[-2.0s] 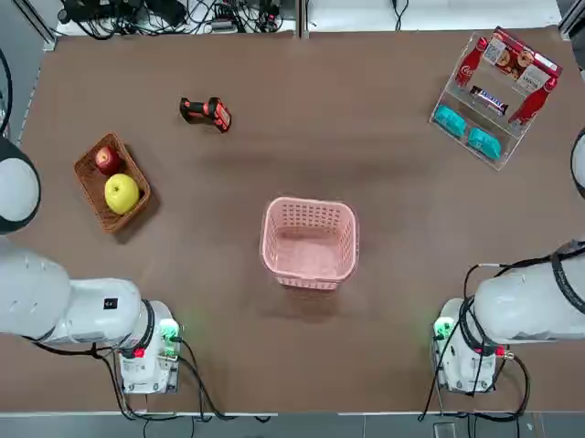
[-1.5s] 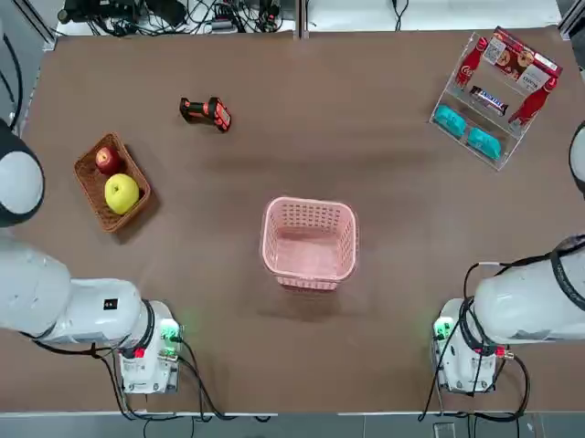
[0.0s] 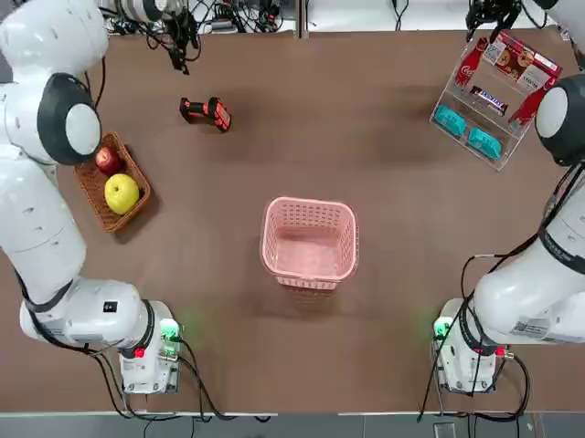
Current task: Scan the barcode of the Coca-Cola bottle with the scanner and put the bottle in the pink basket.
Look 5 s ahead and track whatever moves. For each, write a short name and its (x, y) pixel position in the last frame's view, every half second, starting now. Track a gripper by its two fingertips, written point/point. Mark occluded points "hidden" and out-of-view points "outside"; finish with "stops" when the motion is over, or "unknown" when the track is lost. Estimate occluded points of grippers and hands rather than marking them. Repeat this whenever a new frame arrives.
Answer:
red Coca-Cola bottle: (470, 64) (470, 64) (470, 64) (469, 65) (468, 66) (468, 67) (468, 63) (475, 48) (434, 44) (354, 60) (332, 64)
black and orange barcode scanner: (207, 112) (207, 112) (207, 112) (207, 112) (207, 112) (207, 112) (206, 109) (205, 97) (210, 60) (228, 45) (233, 47)
left gripper: (186, 73)/(197, 50) (188, 93)/(201, 69) (191, 110)/(204, 85) (194, 116)/(205, 91) (196, 119)/(206, 95) (198, 120)/(207, 99) (201, 113)/(205, 101) (199, 101)/(203, 89) (204, 68)/(203, 57) (220, 53)/(218, 41) (226, 55)/(224, 44)
right gripper: (468, 39)/(492, 40) (470, 43)/(489, 44) (472, 46)/(487, 47) (473, 50)/(484, 51) (473, 51)/(483, 53) (473, 51)/(483, 53) (474, 45)/(484, 47) (484, 26)/(494, 28) (445, 18)/(454, 22) (359, 40)/(369, 44) (339, 46)/(348, 51)

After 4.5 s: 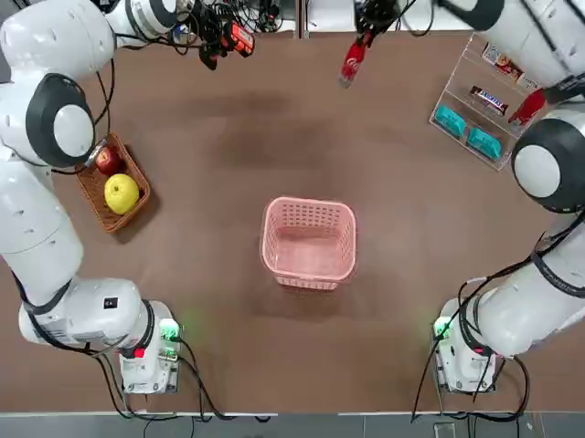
red Coca-Cola bottle: (354, 60) (332, 64) (311, 68) (290, 71) (290, 71) (291, 70) (296, 73) (316, 96) (322, 136) (311, 179) (301, 222)
black and orange barcode scanner: (228, 45) (233, 47) (238, 49) (243, 51) (243, 51) (243, 51) (243, 51) (237, 51) (226, 63) (217, 82) (207, 101)
left gripper: (220, 53)/(218, 41) (226, 55)/(224, 44) (232, 58)/(229, 46) (238, 60)/(235, 48) (238, 60)/(235, 48) (238, 60)/(235, 48) (237, 60)/(234, 48) (230, 60)/(227, 48) (219, 71)/(218, 59) (210, 90)/(211, 78) (201, 109)/(203, 96)
right gripper: (359, 40)/(369, 44) (339, 46)/(348, 51) (318, 52)/(326, 58) (298, 58)/(304, 66) (299, 58)/(305, 65) (299, 57)/(306, 64) (304, 58)/(311, 65) (323, 75)/(332, 80) (325, 114)/(335, 117) (311, 160)/(321, 161) (296, 205)/(307, 205)

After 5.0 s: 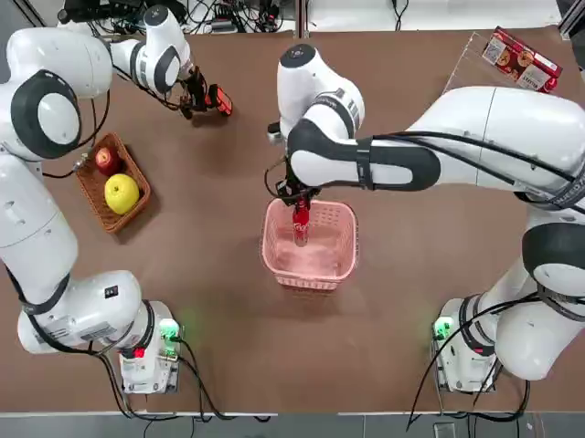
black and orange barcode scanner: (207, 101) (209, 107) (210, 112) stops
left gripper: (201, 109)/(203, 96) (202, 114)/(204, 101) (203, 119)/(206, 106) (203, 120)/(207, 105) (198, 119)/(207, 95) (161, 100)/(177, 78) (118, 76)/(141, 60) (76, 52)/(104, 39) outside outside outside
right gripper: (296, 205)/(307, 205) (296, 208)/(307, 208) (296, 210)/(307, 210) (295, 210)/(309, 210) (288, 207)/(311, 208) (333, 145)/(361, 146) (391, 69)/(423, 69) (460, 3)/(496, 5) outside outside outside

